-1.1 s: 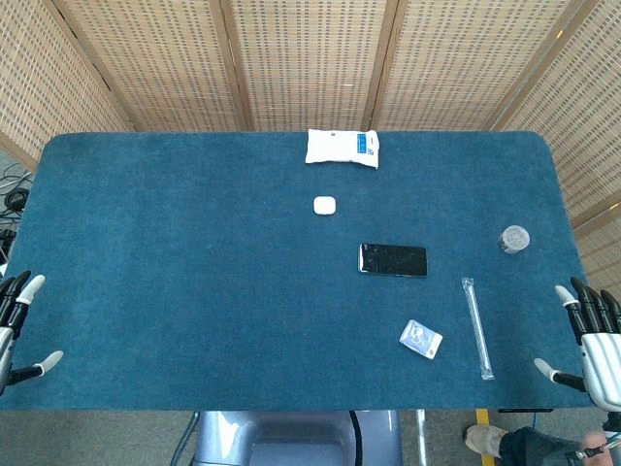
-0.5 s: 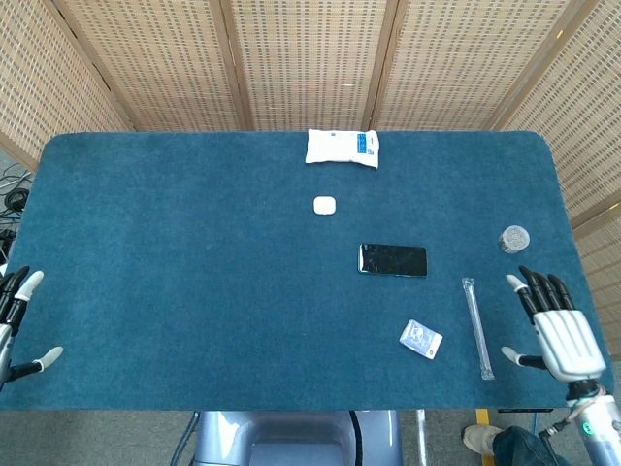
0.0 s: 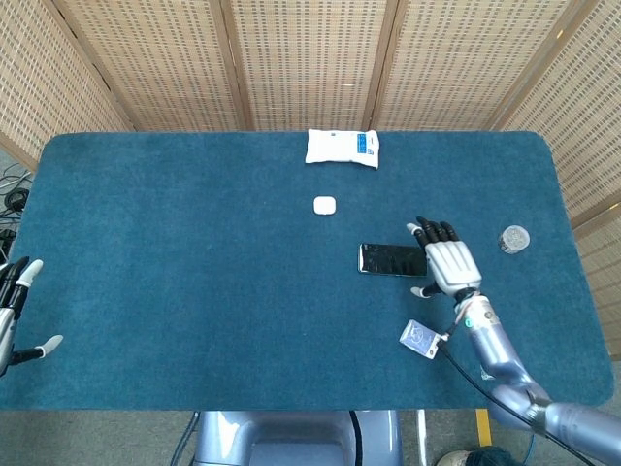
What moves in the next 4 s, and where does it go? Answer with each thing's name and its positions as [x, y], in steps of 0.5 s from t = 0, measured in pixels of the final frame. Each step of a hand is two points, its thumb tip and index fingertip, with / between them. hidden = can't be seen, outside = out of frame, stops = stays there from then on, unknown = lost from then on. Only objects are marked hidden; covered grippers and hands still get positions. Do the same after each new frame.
black smartphone: [393, 260] [393, 260] [393, 260] [392, 259] [392, 259] [392, 260] [386, 258] [375, 256] [362, 255]
right robot hand: [412, 289]/[408, 225] [380, 278]/[380, 240] [376, 274]/[378, 239] [374, 273]/[376, 237] [370, 274]/[372, 238] [369, 274]/[370, 239] [365, 274]/[365, 237] [360, 272]/[363, 233] [358, 269]/[364, 229]

